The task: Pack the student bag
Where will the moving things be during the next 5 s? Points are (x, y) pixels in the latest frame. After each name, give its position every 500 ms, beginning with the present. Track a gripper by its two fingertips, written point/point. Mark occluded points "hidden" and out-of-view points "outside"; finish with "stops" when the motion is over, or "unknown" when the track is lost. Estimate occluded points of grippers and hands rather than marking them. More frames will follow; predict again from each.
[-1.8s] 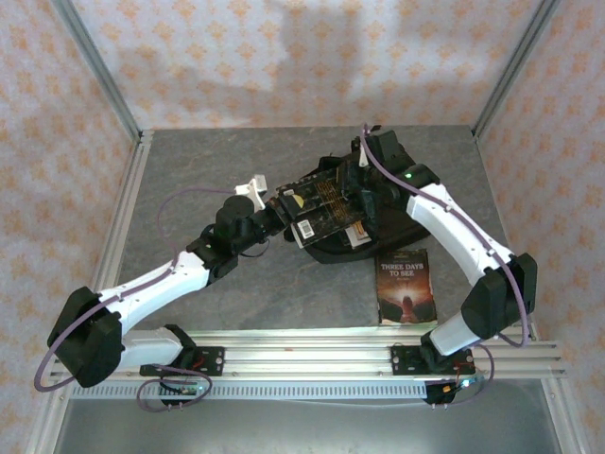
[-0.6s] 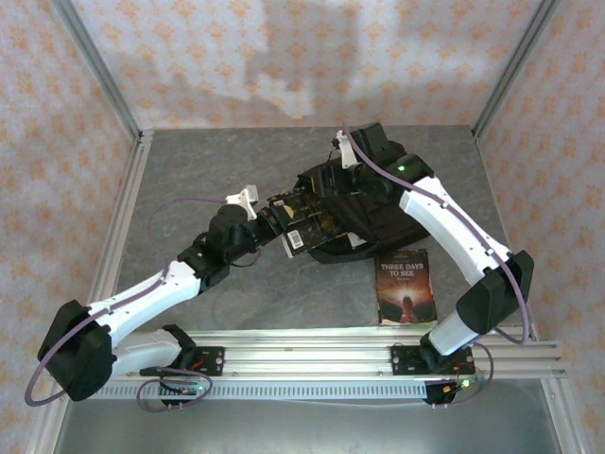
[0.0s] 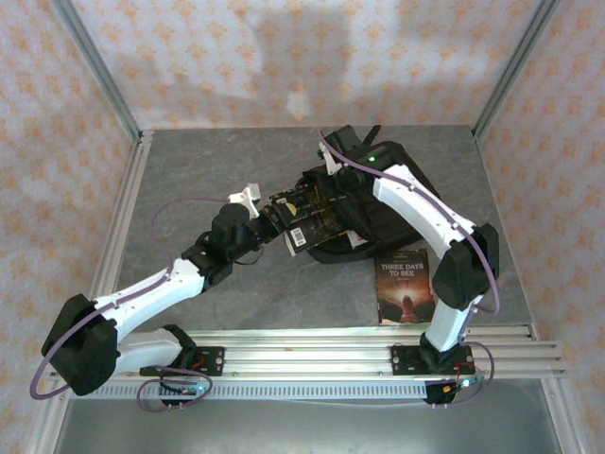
black book with barcode: (311, 217) (314, 223) (316, 213) (341, 211) hidden hidden hidden hidden hidden hidden hidden
Three Days to See book: (406, 287) (406, 287) (406, 287) (406, 287) (406, 287) (406, 287) (406, 287) (406, 287) (406, 287) (383, 285) (345, 282)
robot's left gripper: (291, 210)/(293, 208) (293, 219)/(296, 217) (295, 207)/(297, 205) (323, 204)/(326, 202) (363, 196)/(365, 194) (357, 203)/(368, 195) (320, 216)/(334, 211) (320, 254)/(335, 255) (301, 262)/(316, 264) (285, 273)/(301, 275) (278, 273)/(294, 273)
robot's right gripper: (323, 192)/(330, 190) (359, 168)/(359, 168) (359, 169)/(360, 168) (359, 169)/(360, 169) (353, 169)/(353, 169) (350, 168)/(350, 168) (330, 170)/(354, 171) (397, 173)/(419, 181) (427, 263)/(448, 282) (405, 264)/(423, 280) (367, 266)/(384, 278)

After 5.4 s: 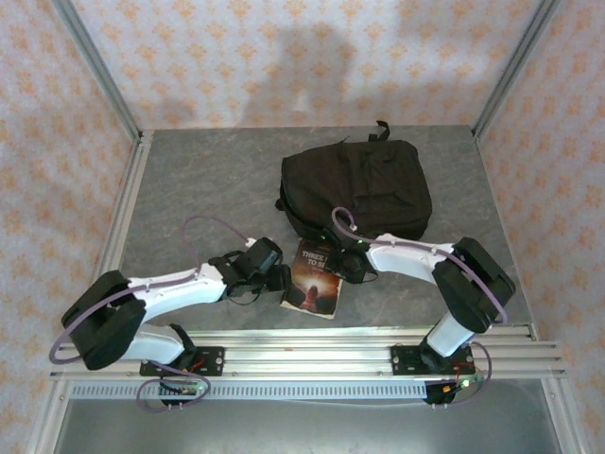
Three Days to See book: (315, 279) (302, 281) (303, 279) (303, 279) (289, 268) (293, 257) (297, 247) (303, 237) (311, 226) (317, 214) (317, 205)
robot's left gripper: (272, 279)/(287, 277) (276, 282)/(289, 279) (279, 277)/(290, 273) (293, 278)/(301, 274) (281, 267)/(283, 267) (276, 248)/(277, 248) (285, 243)/(286, 243) (287, 241)/(288, 241) (282, 241)/(287, 233) (294, 229)/(298, 220) (299, 214)/(300, 207)
robot's right gripper: (331, 270)/(342, 274) (321, 274)/(328, 276) (321, 273)/(328, 276) (319, 273)/(326, 275) (317, 268)/(334, 273) (305, 235)/(331, 237) (298, 231)/(307, 233) (310, 229)/(311, 229) (341, 211)/(342, 212) (340, 198)/(340, 200) (335, 204)/(336, 206)

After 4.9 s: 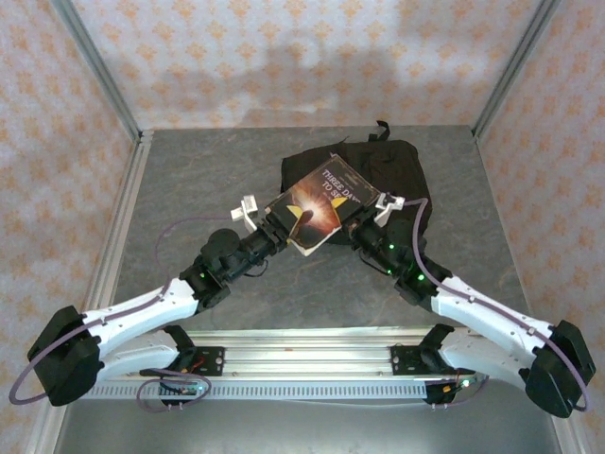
black backpack: (356, 192) (356, 192) (356, 192) (356, 192) (356, 192) (356, 192) (355, 193) (354, 195) (352, 200) stops
Three Days to See book: (322, 204) (296, 206) (269, 207) (242, 209) (227, 232) (229, 239) (231, 238) (240, 233) (275, 213) (298, 201) (301, 201)
robot's left gripper: (298, 218)/(301, 210) (306, 214)/(307, 210) (302, 213)/(303, 211) (226, 215)/(228, 213) (210, 236)/(213, 234) (216, 242)/(218, 241) (216, 241)/(219, 240) (223, 233)/(226, 232) (265, 208)/(267, 206) (285, 200)/(287, 198) (287, 200)/(289, 198)
robot's right gripper: (335, 201)/(335, 203) (340, 206)/(340, 208) (343, 205)/(348, 219) (346, 193)/(372, 205) (287, 175)/(322, 173) (275, 165)/(301, 161) (297, 169)/(297, 169) (305, 153)/(306, 153) (314, 165)/(314, 165) (307, 168)/(328, 168) (332, 173)/(333, 173)

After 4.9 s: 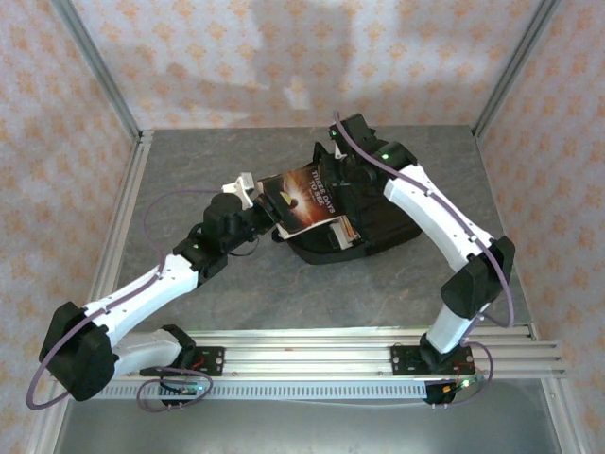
black backpack: (352, 203) (352, 203) (353, 203) (354, 203) (355, 203) (356, 203) (355, 203) (360, 200) (367, 197) stops
Three Days to See book: (301, 201) (304, 203) (311, 208) (318, 207) (324, 201) (338, 203) (354, 202) (361, 199) (364, 197) hidden hidden
robot's left gripper: (287, 199)/(288, 198) (289, 202)/(290, 201) (291, 204)/(293, 202) (310, 206)/(311, 204) (308, 198)/(310, 196) (327, 204)/(329, 202) (350, 200)/(351, 199) (373, 199)/(379, 192) (348, 215)/(361, 208) (307, 216)/(322, 211) (263, 234)/(281, 228)
robot's right gripper: (326, 172)/(336, 171) (340, 165)/(340, 165) (347, 160)/(347, 160) (348, 161)/(348, 161) (349, 158)/(349, 158) (346, 160)/(346, 160) (338, 165)/(338, 165) (333, 169)/(333, 169) (342, 173)/(342, 173) (351, 183)/(351, 183) (329, 203)/(329, 203)

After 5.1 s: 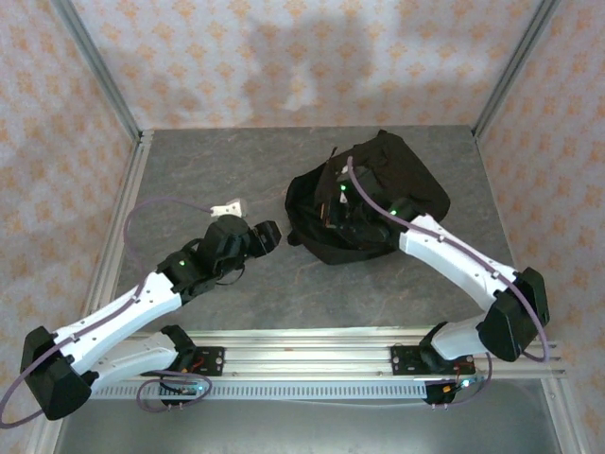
black backpack: (366, 200) (379, 219) (382, 221) (379, 224) (329, 223) (292, 221) (297, 217) (305, 215) (309, 214) stops
robot's left gripper: (258, 233)/(276, 227) (256, 229)/(273, 222) (328, 183)/(346, 179) (344, 186)/(344, 186) (273, 202)/(273, 202) (236, 222)/(236, 222) (244, 231)/(244, 231) (267, 240)/(267, 240) (276, 241)/(276, 241) stops
robot's right gripper: (327, 211)/(327, 211) (370, 261)/(370, 261) (401, 243)/(431, 256) (412, 238)/(439, 252) (376, 239)/(400, 245) (325, 280)/(330, 279) (339, 264)/(339, 264) (343, 249)/(356, 248) (306, 252)/(321, 261) (311, 252)/(321, 269) (293, 256)/(302, 273)

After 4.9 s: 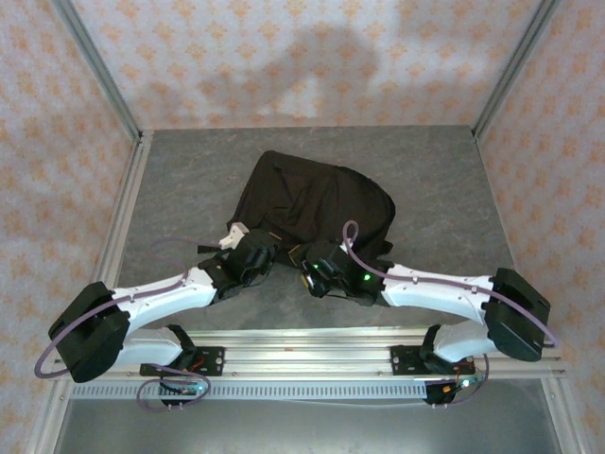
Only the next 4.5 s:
robot's left gripper: (277, 240)/(277, 240) (276, 240)/(276, 240) (276, 238)/(276, 238) (277, 237)/(277, 237) (276, 237)/(276, 237) (273, 239)/(273, 239) (272, 239)/(272, 239) (264, 240)/(264, 240) stops
robot's right gripper: (294, 256)/(303, 274) (295, 260)/(300, 269) (309, 263)/(309, 263) (328, 254)/(328, 254) (329, 253)/(329, 253) (330, 256)/(330, 256) (334, 254)/(334, 254) (346, 260)/(346, 260) (315, 258)/(331, 258) (304, 265)/(318, 266)

